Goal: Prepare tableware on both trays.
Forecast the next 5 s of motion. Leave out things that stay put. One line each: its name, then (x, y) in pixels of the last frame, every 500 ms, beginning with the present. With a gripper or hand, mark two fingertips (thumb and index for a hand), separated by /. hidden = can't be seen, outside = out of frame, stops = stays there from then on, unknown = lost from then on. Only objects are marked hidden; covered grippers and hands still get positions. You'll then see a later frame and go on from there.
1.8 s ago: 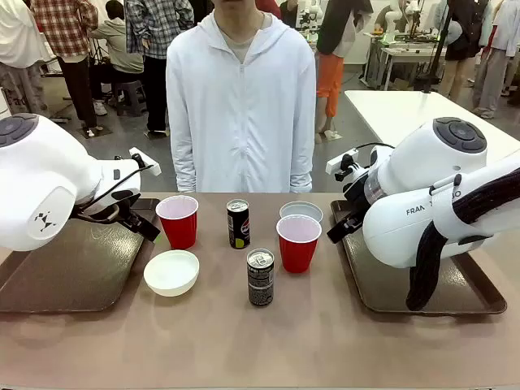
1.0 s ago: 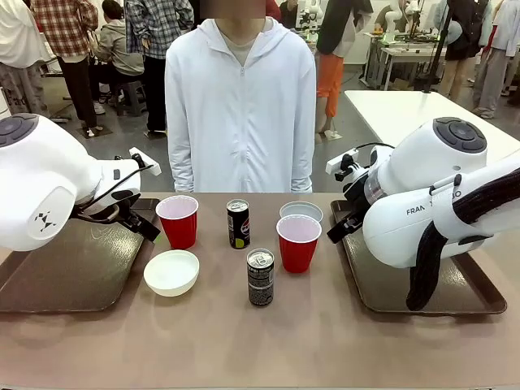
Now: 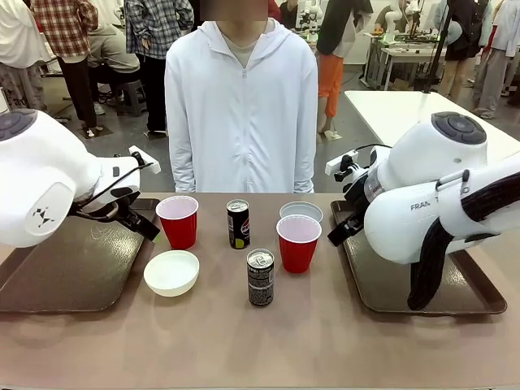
black Pepsi can with lime patch: (238, 223) (238, 223) (238, 223) (238, 223) (238, 223) (238, 223) (238, 223) (238, 223) (238, 223) (236, 196) (232, 107)
hand on the left: outside outside outside outside outside outside outside (215, 180)/(213, 188) (245, 211)/(232, 219) (249, 200)/(234, 206) (247, 113)/(239, 113)
robot's left gripper: (156, 239)/(129, 221) (137, 256)/(113, 239) (126, 263)/(102, 246) (98, 235)/(89, 235) (48, 214)/(56, 230) (13, 211)/(22, 232) (15, 209)/(19, 235) (24, 214)/(23, 239) stops
robot's right gripper: (360, 224)/(332, 242) (400, 246)/(365, 260) (409, 251)/(373, 265) (428, 249)/(401, 243) (467, 245)/(463, 224) (510, 260)/(513, 232) outside (518, 282)/(518, 250) stops

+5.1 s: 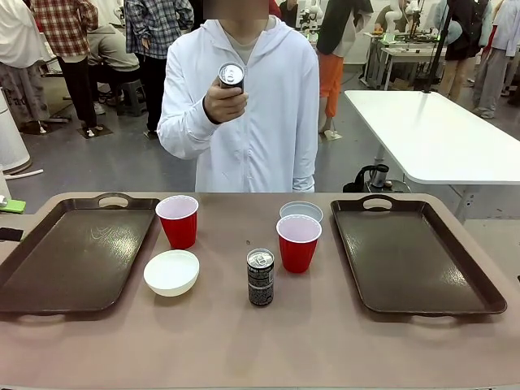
black Pepsi can with lime patch: (232, 86) (211, 98) (85, 182) (67, 203) stops
grey-blue bowl: (301, 217) (301, 217) (301, 217) (301, 217) (301, 217) (301, 217) (301, 217) (301, 217) (301, 217) (303, 215) (315, 206)
hand on the left: (246, 93)/(240, 91) (223, 106)/(214, 102) (84, 180)/(66, 173) (73, 202)/(50, 197) outside outside outside outside outside outside outside
robot's right gripper: outside (478, 240)/(456, 214) (384, 218)/(345, 213) (381, 216)/(343, 211) (362, 206)/(324, 205) (348, 193)/(313, 196) (347, 191)/(313, 190) (346, 191)/(312, 191) (340, 213)/(310, 213) (326, 215)/(311, 216) (323, 216)/(322, 216)

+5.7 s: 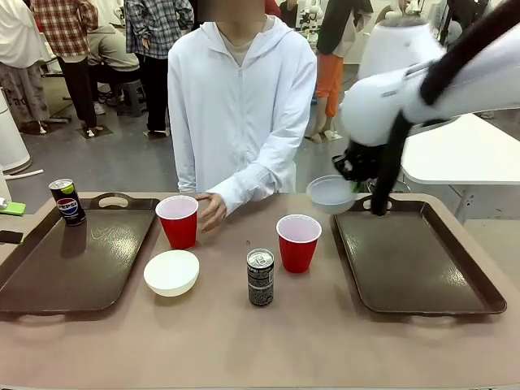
red plastic cup: (178, 222) (196, 179) (227, 109) (260, 118) (359, 198) (369, 205) (379, 211) stops
grey-blue bowl: (332, 194) (371, 201) (392, 218) (394, 220) (399, 236) (422, 249) (445, 262) (413, 251) (396, 246) (395, 250) (395, 253)
hand on the right: (195, 198)/(199, 217) (192, 178)/(202, 189) (221, 120)/(232, 127) (254, 119)/(267, 126) (341, 187)/(377, 197) (348, 190)/(372, 198) (354, 193)/(367, 198) outside outside outside outside
robot's right gripper: (356, 190)/(355, 190) (408, 205)/(406, 205) (419, 216)/(418, 216) (417, 215)/(415, 215) (426, 237)/(425, 237) (506, 260)/(504, 260) (477, 255)/(475, 255) (427, 240)/(426, 240) (420, 241)/(418, 241) (417, 246)/(411, 246) (432, 234)/(401, 234)

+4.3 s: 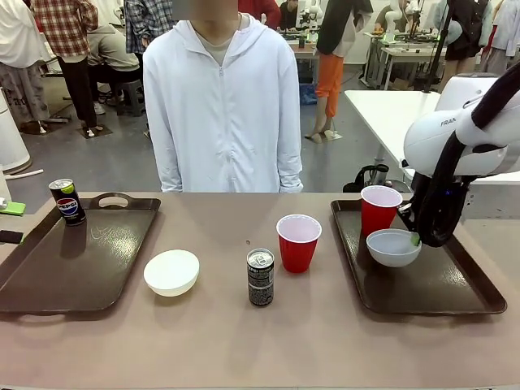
red plastic cup: (298, 243) (298, 243) (298, 243) (298, 243) (299, 243) (292, 231) (255, 155) (222, 88) (193, 147) (86, 208) (62, 222)
hand on the left: outside outside (201, 195)/(195, 205) (239, 201)/(230, 218) (291, 217)/(275, 244) (297, 224)/(284, 245) (263, 163)/(251, 176) (228, 96)/(219, 97) (188, 143)/(178, 150) (105, 197)/(81, 201) (106, 207)/(82, 210)
robot's left gripper: (24, 213)/(24, 238) (24, 213)/(24, 238) (24, 213)/(24, 238) (24, 213)/(24, 238) (24, 213)/(24, 238) (25, 212)/(24, 238) (48, 193)/(29, 204) (114, 213)/(81, 210) (148, 252)/(111, 246) (139, 255)/(102, 248) (116, 263)/(78, 253)
robot's right gripper: (417, 243)/(416, 243) (431, 243)/(398, 242) (448, 222)/(416, 224) (478, 218)/(430, 220) (478, 220)/(430, 223) (479, 220)/(430, 222) (509, 189)/(467, 176) outside/(505, 153) outside stops

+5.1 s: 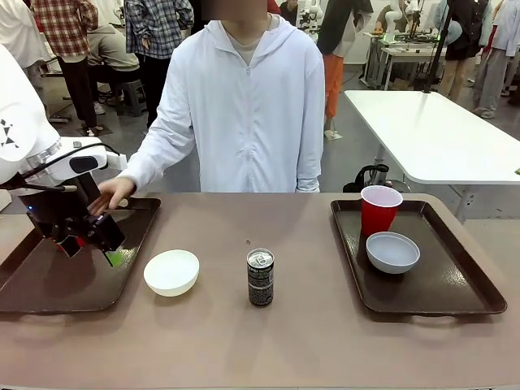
black soda can with white print: (261, 277) (261, 277) (261, 277) (261, 277) (261, 277) (261, 277) (261, 277) (261, 277) (261, 277) (308, 201) (336, 199)
white bowl: (171, 273) (171, 273) (171, 273) (171, 273) (171, 273) (171, 273) (172, 272) (175, 270) (148, 271) (99, 252) (79, 243)
hand on the left: (111, 207)/(88, 210) (206, 186)/(201, 191) outside outside outside outside outside outside outside outside outside
hand on the right: outside outside outside outside outside outside outside (246, 250)/(284, 272) (243, 267)/(264, 283) (294, 187)/(316, 197) (322, 186)/(344, 199)
robot's left gripper: (116, 262)/(78, 253) (130, 259)/(92, 256) (167, 241)/(131, 244) (169, 246)/(132, 244) (169, 260)/(139, 257) (163, 264)/(145, 262) (158, 264)/(152, 264) (156, 262)/(155, 262) (129, 267)/(128, 266) (85, 243)/(83, 243) (59, 241)/(58, 241)
robot's right gripper: outside outside/(516, 183) outside/(512, 187) outside/(513, 186) outside/(513, 186) outside/(513, 186) outside/(510, 183) outside/(507, 179) stops

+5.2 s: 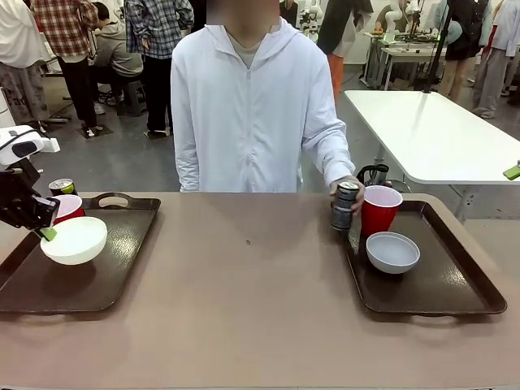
black soda can with white print: (344, 206) (355, 212) (362, 218) stops
red plastic cup: (379, 211) (388, 211) (394, 210) stops
white bowl: (74, 241) (75, 243) (76, 245) (80, 258) (79, 260) stops
hand on the right: (331, 193)/(353, 208) (337, 194)/(358, 201) (340, 191)/(356, 192) outside outside outside outside outside outside outside outside
robot's left gripper: (52, 238)/(50, 238) (52, 236)/(51, 236) (54, 241)/(53, 241) (60, 253)/(58, 252) (71, 252)/(44, 248) (67, 244)/(37, 239) (54, 235)/(12, 226) (52, 236)/(9, 229) (52, 236)/(9, 229) (13, 207)/outside outside

